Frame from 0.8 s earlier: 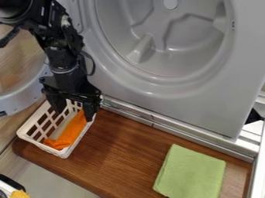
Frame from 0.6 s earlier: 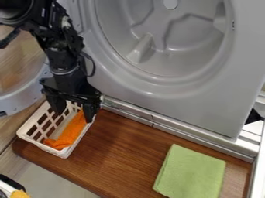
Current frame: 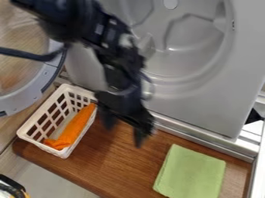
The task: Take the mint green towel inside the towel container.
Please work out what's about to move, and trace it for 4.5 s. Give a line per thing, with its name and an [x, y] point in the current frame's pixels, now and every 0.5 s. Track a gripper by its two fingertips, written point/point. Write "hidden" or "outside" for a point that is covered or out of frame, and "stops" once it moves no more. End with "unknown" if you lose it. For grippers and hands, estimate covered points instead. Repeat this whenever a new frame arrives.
mint green towel: [191, 174] [191, 174] [191, 175] [187, 172] [165, 160] [143, 147] [109, 127] [71, 104] [53, 112] [58, 135]
black robot gripper: [108, 129]/[138, 147] [137, 160]/[164, 180] [154, 169]/[179, 189] [164, 174]/[186, 192] [145, 162]/[159, 173] [126, 150]/[131, 154] [93, 130]/[96, 132] [56, 108]/[59, 110] [28, 94]/[42, 98] [24, 94]/[53, 100]

